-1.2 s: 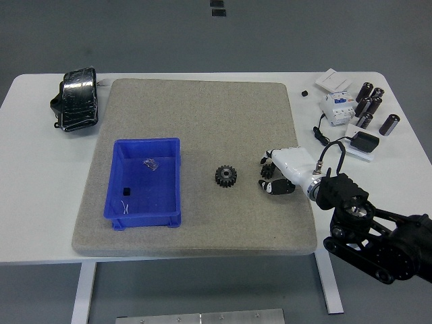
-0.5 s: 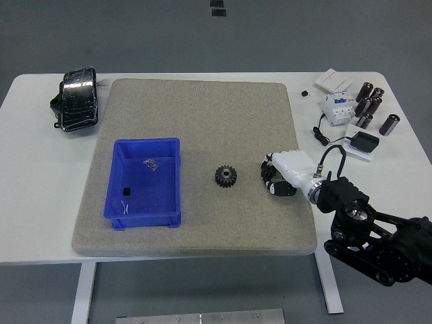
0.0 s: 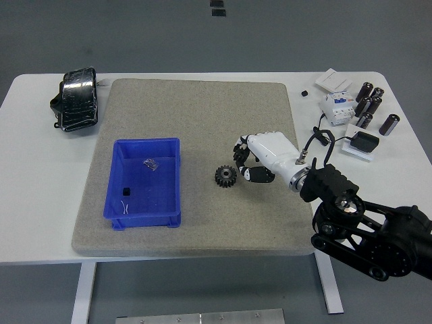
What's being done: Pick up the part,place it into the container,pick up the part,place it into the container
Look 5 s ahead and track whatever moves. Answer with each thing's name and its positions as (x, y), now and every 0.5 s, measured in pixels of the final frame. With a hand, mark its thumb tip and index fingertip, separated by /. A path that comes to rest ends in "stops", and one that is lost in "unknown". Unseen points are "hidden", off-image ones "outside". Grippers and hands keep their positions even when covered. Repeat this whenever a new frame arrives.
small black gear: (241, 155) (158, 170) (151, 191) (166, 199) (170, 202) stops
large black gear: (225, 176) hidden (225, 176) (225, 176) (225, 176) (225, 176) (225, 176) (226, 178) (221, 175) (191, 175) (149, 182)
white five-fingered robot hand: (238, 165)/(235, 149) (156, 180)/(148, 162) (152, 201)/(142, 184) (142, 210)/(134, 176) (194, 167)/(193, 133) (214, 171)/(212, 141) (222, 191)/(218, 163) (222, 192)/(221, 167) (217, 188)/(215, 164) (189, 189)/(184, 164) (151, 200)/(139, 170)

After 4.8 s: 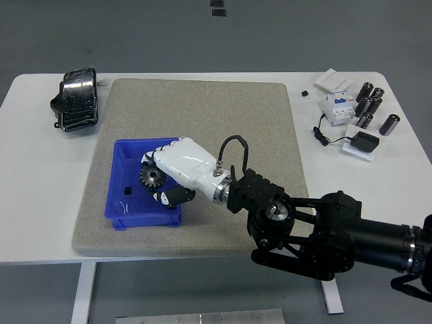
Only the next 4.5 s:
large black gear: (153, 176) (144, 190) (133, 210) (132, 213) stops
white five-fingered robot hand: (153, 194)/(143, 166) (146, 207)/(133, 177) (146, 208)/(132, 175) (144, 176)/(136, 136) (239, 105)/(244, 84) (305, 98)/(308, 88) (336, 99)/(335, 86) (338, 102)/(333, 83) (337, 99)/(329, 79) (333, 96)/(325, 76)

